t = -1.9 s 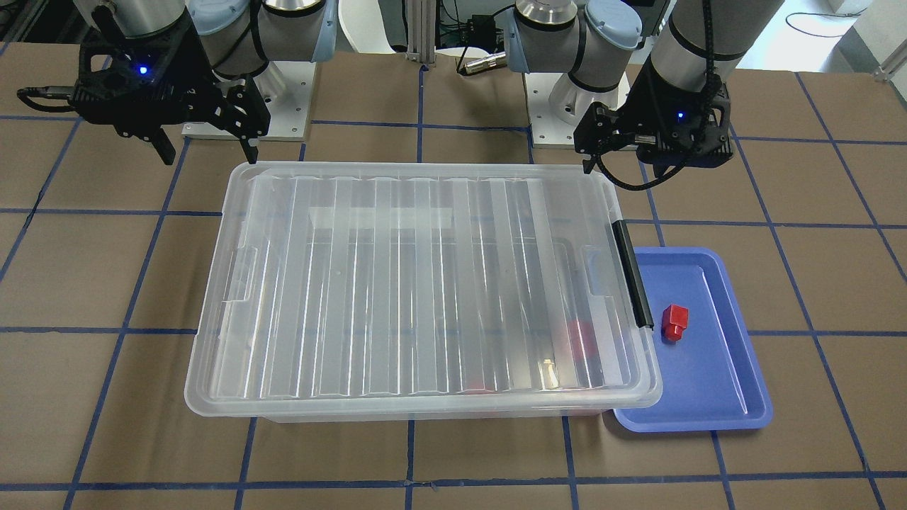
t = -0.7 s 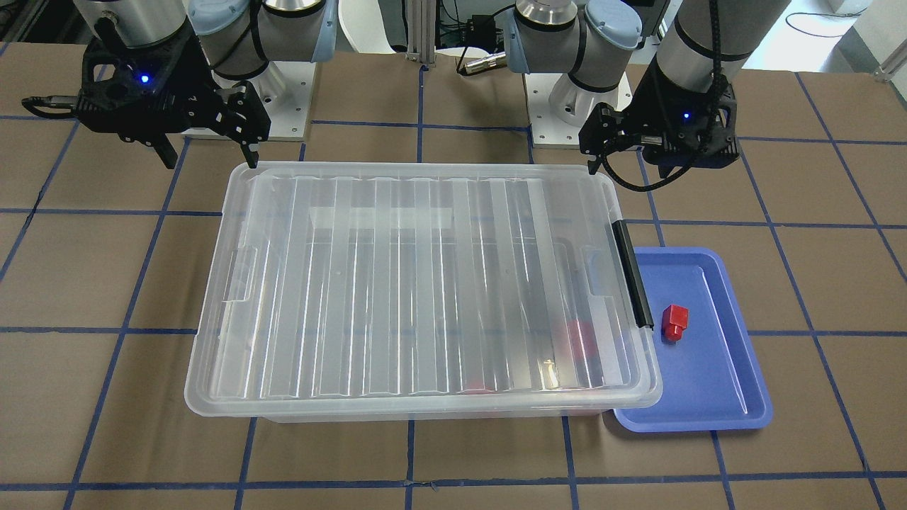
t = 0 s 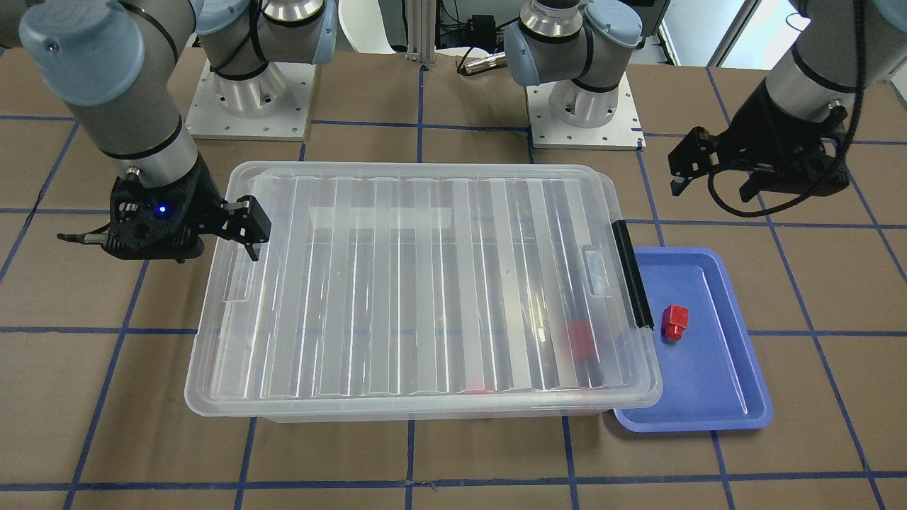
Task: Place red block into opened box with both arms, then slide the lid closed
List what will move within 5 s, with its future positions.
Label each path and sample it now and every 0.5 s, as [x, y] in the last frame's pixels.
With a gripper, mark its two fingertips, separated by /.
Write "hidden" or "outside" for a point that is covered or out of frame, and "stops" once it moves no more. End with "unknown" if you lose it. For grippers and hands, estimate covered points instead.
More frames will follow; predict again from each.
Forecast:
small red block: [675, 323] [675, 323] [675, 323] [675, 323] [675, 323] [675, 323] [676, 323] [683, 326] [699, 327] [758, 309] [710, 300]
clear ribbed plastic lid: [422, 288] [418, 288] [412, 288] [399, 287] [364, 287] [330, 286] [310, 284] [291, 283] [270, 281] [262, 279] [261, 279]
robot's left gripper: [735, 197]/[672, 192] [775, 216]/[719, 205] [752, 252]/[700, 240] [736, 275]/[688, 261] [718, 295]/[673, 280] [705, 311]/[660, 298] [696, 331]/[653, 319] [683, 330]/[657, 323] [697, 328]/[679, 323] [760, 312]/[738, 307] [710, 295]/[685, 291]
robot's right gripper: [255, 252]/[188, 253] [241, 274]/[179, 275] [238, 276]/[176, 278] [208, 279]/[146, 280] [174, 280]/[111, 280] [140, 280]/[76, 277] [120, 277]/[56, 274] [102, 274]/[38, 270] [84, 270]/[20, 268] [71, 267]/[7, 264] [55, 264]/outside

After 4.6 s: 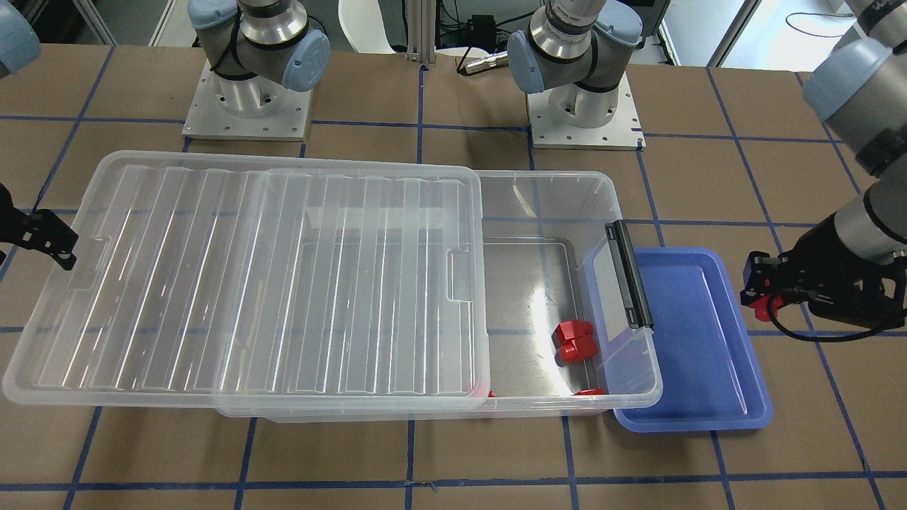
small red block: [767, 306] [700, 299] [633, 293] [576, 291] [552, 305] [542, 314] [534, 323] stops
robot's left gripper: [763, 308]/[740, 303] [694, 293]/[670, 291] [599, 285]/[576, 283] [570, 291]/[548, 289] [554, 306]/[533, 304] [543, 316]/[523, 314] [537, 319]/[518, 317] [537, 323]/[518, 321] [537, 325]/[519, 322] [549, 325]/[511, 320] [561, 322]/[513, 316]
robot's right gripper: [71, 267]/[7, 264] [48, 260]/outside [20, 185]/outside [104, 173]/[23, 169] [222, 193]/[145, 188] [234, 201]/[157, 197] stops

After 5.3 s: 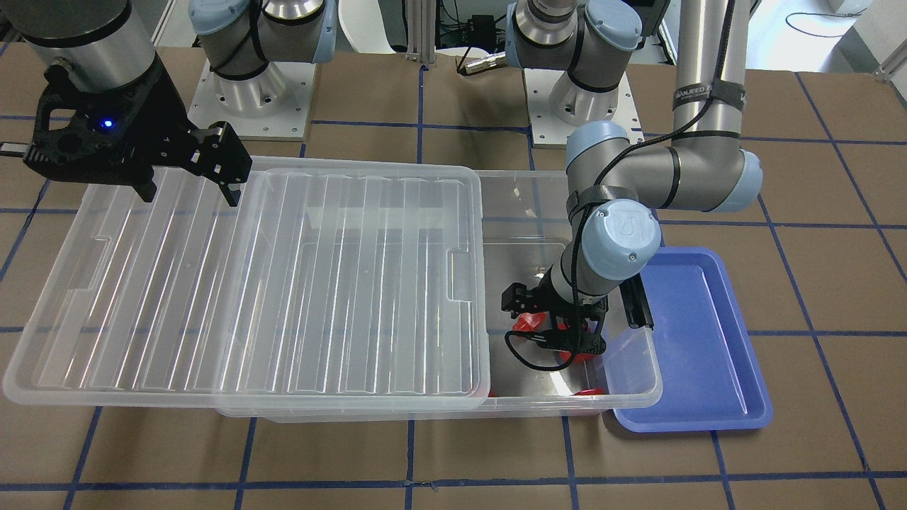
clear ribbed plastic lid: [261, 279] [261, 279] [261, 279] [261, 279] [261, 279] [261, 279] [268, 280] [284, 282] [300, 283] [341, 285] [383, 287]
robot's left gripper: [573, 314]/[520, 309] [604, 270]/[545, 265] [641, 194]/[575, 189] [661, 167]/[597, 164] [652, 155]/[590, 156] stops
robot's right gripper: [233, 202]/[156, 198] [233, 202]/[157, 198] [227, 204]/[150, 201] [108, 211]/[25, 214] outside [33, 241]/outside [58, 255]/outside [68, 255]/[4, 259] [96, 261]/[32, 265] [141, 269]/[78, 270] [182, 272]/[119, 273]

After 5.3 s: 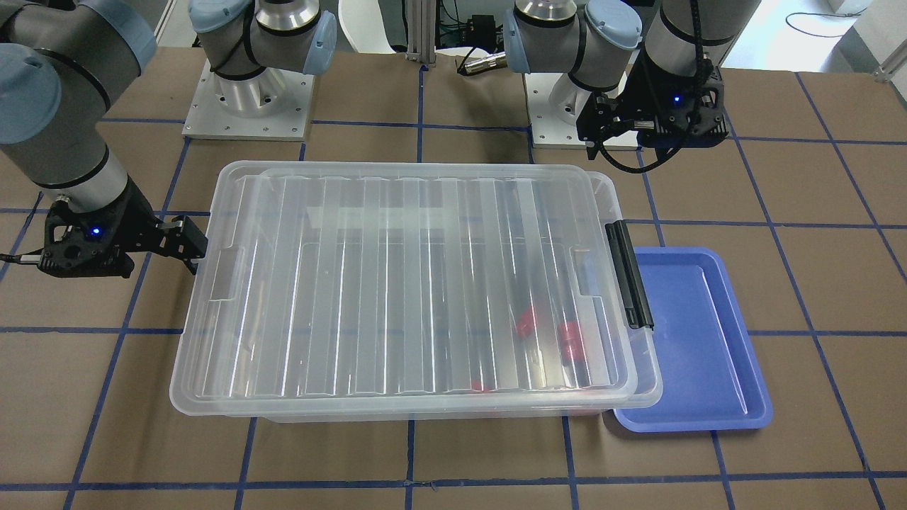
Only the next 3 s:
robot's right gripper: [196, 271]/[133, 273] [206, 269]/[144, 273] [203, 271]/[139, 276] [178, 233]/[106, 237] [195, 163]/[121, 162] [257, 163]/[184, 162] [258, 163]/[185, 162]

